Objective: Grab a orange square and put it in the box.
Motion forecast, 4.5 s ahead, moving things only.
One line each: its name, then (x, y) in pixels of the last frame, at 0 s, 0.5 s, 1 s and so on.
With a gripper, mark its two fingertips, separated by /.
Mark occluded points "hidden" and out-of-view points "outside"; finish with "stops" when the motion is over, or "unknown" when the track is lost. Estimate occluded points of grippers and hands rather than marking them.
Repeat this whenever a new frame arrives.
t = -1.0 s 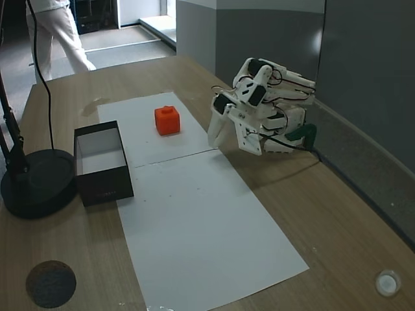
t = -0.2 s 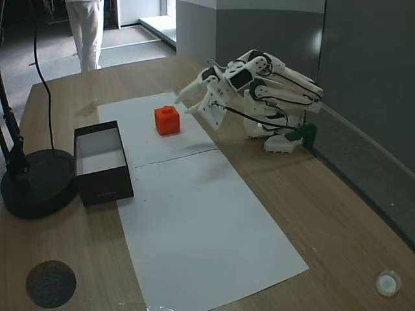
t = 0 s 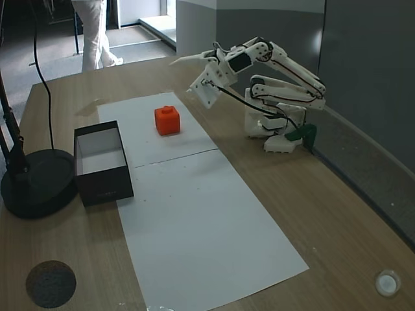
orange cube: (167, 121) (167, 121) (163, 116) (153, 105) (136, 86) (108, 135) (108, 159) stops
white robot gripper: (170, 64)/(187, 91) (161, 88)/(180, 103) (150, 109)/(173, 113) (140, 103)/(163, 103) (126, 81)/(153, 79) (93, 128)/(121, 128) (80, 133)/(121, 139) outside outside (208, 56)/(208, 61)

